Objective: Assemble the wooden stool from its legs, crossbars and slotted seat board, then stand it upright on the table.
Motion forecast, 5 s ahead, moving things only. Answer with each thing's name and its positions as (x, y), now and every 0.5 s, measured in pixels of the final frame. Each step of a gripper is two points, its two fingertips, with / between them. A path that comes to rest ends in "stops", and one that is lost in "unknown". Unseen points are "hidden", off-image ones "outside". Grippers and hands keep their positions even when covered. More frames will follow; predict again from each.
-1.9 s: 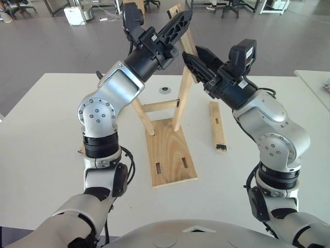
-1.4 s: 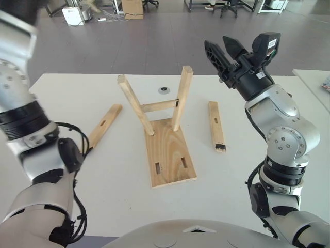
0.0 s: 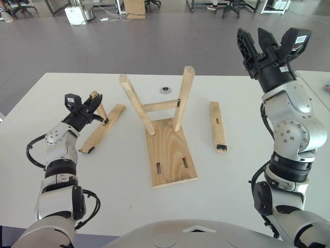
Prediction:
short wooden crossbar: (100, 109) (89, 115) (92, 118) (93, 119) (92, 119) (92, 119) (85, 104) (132, 22) (151, 15) (151, 21) (164, 77)
wooden stool leg: (102, 128) (97, 133) (102, 134) (102, 135) (101, 136) (101, 135) (96, 121) (144, 41) (184, 39) (194, 45) (205, 85)
left gripper: (102, 95)/(93, 96) (89, 103)/(80, 105) (100, 119)/(91, 120) (104, 132)/(93, 128) (104, 143)/(92, 134) (102, 148)/(91, 141) (94, 133)/(85, 128) (135, 65)/(123, 56) (155, 75)/(145, 63) (156, 85)/(148, 72) (153, 128)/(147, 117)
right gripper: (239, 28)/(259, 28) (236, 30)/(256, 29) (234, 33)/(254, 32) (234, 38)/(254, 37) (235, 43)/(254, 43) (234, 43)/(253, 43) (235, 46)/(253, 46) (220, 9)/(238, 9) (218, 0)/(215, 0) (216, 4)/(210, 7) (212, 61)/(208, 56)

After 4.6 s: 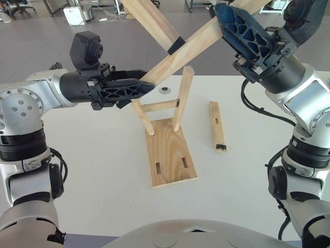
short wooden crossbar: (151, 22) (168, 90) (171, 132) (165, 142) (168, 143) (169, 145) (169, 152) (169, 157) (170, 156) (172, 156) (173, 157)
wooden stool leg: (195, 45) (207, 95) (207, 125) (201, 133) (202, 134) (202, 137) (203, 144) (203, 148) (204, 148) (206, 147) (208, 147)
wooden stool leg: (218, 127) (218, 127) (218, 127) (218, 127) (218, 127) (218, 127) (218, 127) (218, 127) (220, 127) (224, 127) (234, 55)
left gripper: (155, 86)/(147, 72) (152, 139)/(147, 128) (151, 181)/(147, 169) (151, 194)/(147, 181) (151, 194)/(147, 180) (152, 193)/(148, 179) (152, 192)/(148, 179) (152, 191)/(148, 178) (153, 188)/(149, 175) (155, 182)/(150, 171) (87, 127)/(74, 122)
right gripper: (216, 5)/(209, 8) (211, 75)/(208, 68) (203, 119)/(199, 106) (195, 130)/(191, 116) (198, 132)/(193, 118) (199, 139)/(195, 124) (203, 156)/(202, 139) (210, 148)/(214, 133) (218, 123)/(228, 115) (222, 130)/(230, 125) (228, 66)/(242, 60)

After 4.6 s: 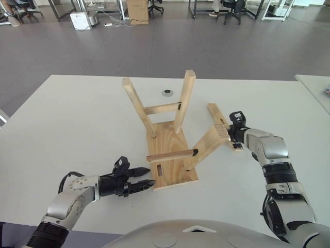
wooden stool leg: (225, 127) (228, 51) (199, 34) (164, 50) (129, 66) (94, 83) (105, 111) (115, 140) (124, 148) (127, 153) (118, 150)
left gripper: (156, 181)/(151, 170) (95, 105)/(82, 102) (135, 0)/(121, 0) (117, 18)/(108, 17) (98, 37)/(95, 33) (79, 55)/(82, 50) (97, 94)/(99, 83) (115, 133)/(115, 117) (126, 144)/(126, 127) (122, 151)/(122, 135) (112, 148)/(113, 132)
right gripper: (223, 131)/(230, 127) (223, 63)/(237, 56) (196, 49)/(208, 37) (215, 52)/(226, 42) (234, 56)/(243, 48) (253, 59)/(261, 54) (227, 107)/(237, 99) (202, 154)/(213, 144) (196, 164)/(207, 153) stops

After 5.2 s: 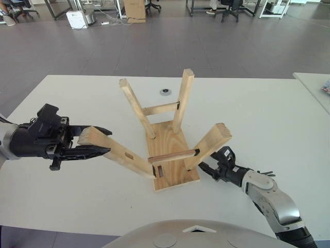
short wooden crossbar: (174, 156) (173, 155) (172, 153) (169, 151) (167, 154) (166, 163) (165, 168) (165, 168) (164, 167) (161, 144) (159, 138)
wooden stool leg: (208, 146) (207, 146) (206, 145) (202, 143) (201, 145) (201, 151) (201, 155) (200, 155) (200, 154) (190, 130) (189, 131)
wooden stool leg: (117, 152) (124, 151) (132, 150) (138, 149) (136, 154) (133, 167) (130, 174) (130, 173) (129, 173) (133, 148) (129, 136)
slotted stool seat with two fitted legs: (167, 136) (166, 136) (166, 135) (165, 133) (162, 134) (158, 140) (156, 144) (156, 144) (156, 144) (151, 127) (157, 121)
left gripper: (111, 149)/(112, 133) (119, 149)/(120, 133) (131, 149)/(131, 132) (143, 150)/(143, 133) (145, 161)/(142, 143) (139, 183)/(131, 162) (130, 192)/(121, 169) (119, 179)/(111, 157) (107, 166)/(101, 146) (109, 133)/(102, 115) (131, 128)/(126, 110)
right gripper: (198, 164)/(209, 154) (196, 164)/(208, 155) (195, 164)/(206, 154) (193, 162)/(204, 152) (193, 161)/(204, 150) (199, 160)/(210, 149) (200, 166)/(210, 154) (195, 183)/(203, 168) (189, 200)/(195, 182) (188, 165)/(199, 154) (185, 161)/(194, 150)

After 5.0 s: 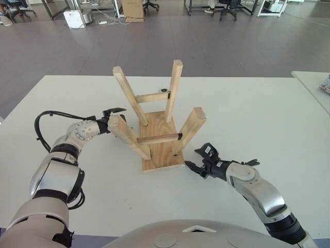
short wooden crossbar: (159, 138) (164, 135) (166, 131) (167, 127) (167, 127) (172, 122) (173, 122) (172, 121) (191, 137) (200, 136) (200, 134)
wooden stool leg: (189, 131) (193, 127) (195, 123) (194, 119) (194, 119) (198, 112) (199, 112) (198, 111) (202, 119) (207, 117) (205, 115)
wooden stool leg: (129, 136) (134, 133) (138, 130) (140, 127) (140, 127) (147, 122) (148, 122) (148, 122) (183, 157) (201, 158) (203, 155)
slotted stool seat with two fitted legs: (157, 121) (160, 119) (161, 116) (161, 114) (161, 114) (163, 111) (164, 111) (163, 111) (151, 139) (155, 143) (155, 142)
left gripper: (131, 128)/(126, 110) (144, 160)/(140, 138) (150, 186)/(147, 161) (145, 203)/(146, 175) (122, 172)/(118, 150) (124, 173)/(121, 150) (126, 164)/(122, 143) (127, 161)/(122, 141) (108, 164)/(101, 144) (113, 162)/(107, 140) (127, 158)/(120, 141)
right gripper: (185, 161)/(194, 150) (185, 161)/(194, 150) (187, 154)/(197, 143) (194, 136)/(203, 126) (178, 139)/(189, 128) (197, 124)/(205, 112) (185, 137)/(194, 128) (182, 133)/(190, 129) (193, 146)/(196, 139) (202, 141)/(204, 133) (206, 164)/(209, 157)

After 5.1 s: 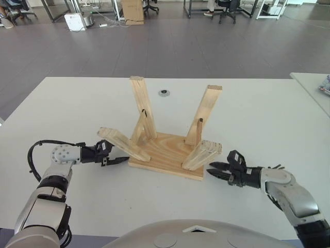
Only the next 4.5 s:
short wooden crossbar: (199, 134) (202, 120) (204, 107) hidden hidden hidden hidden hidden hidden (183, 71)
wooden stool leg: (204, 115) (202, 106) (201, 106) (197, 117) (194, 127) hidden hidden hidden (208, 88) (183, 68)
wooden stool leg: (202, 155) (210, 133) (213, 106) (205, 99) (200, 105) (202, 102) (203, 99) (204, 97) hidden (192, 75)
slotted stool seat with two fitted legs: (155, 142) (161, 136) (167, 127) (171, 129) (170, 136) (172, 133) (173, 130) (175, 119) (180, 74) (167, 63)
left gripper: (129, 158)/(123, 141) (134, 160)/(130, 154) (135, 152)/(133, 153) (135, 148)/(133, 148) (135, 152)/(133, 146) (138, 148)/(135, 141) (140, 145)/(137, 136) (144, 128)/(140, 121) (152, 61)/(146, 63) (138, 47)/(134, 52)
right gripper: (207, 170)/(209, 164) (213, 160)/(215, 159) (220, 150)/(221, 151) (225, 143)/(227, 139) (223, 143)/(225, 138) (218, 142)/(222, 135) (213, 140)/(218, 132) (211, 125)/(216, 118) (218, 57)/(223, 60) (205, 72)/(211, 83)

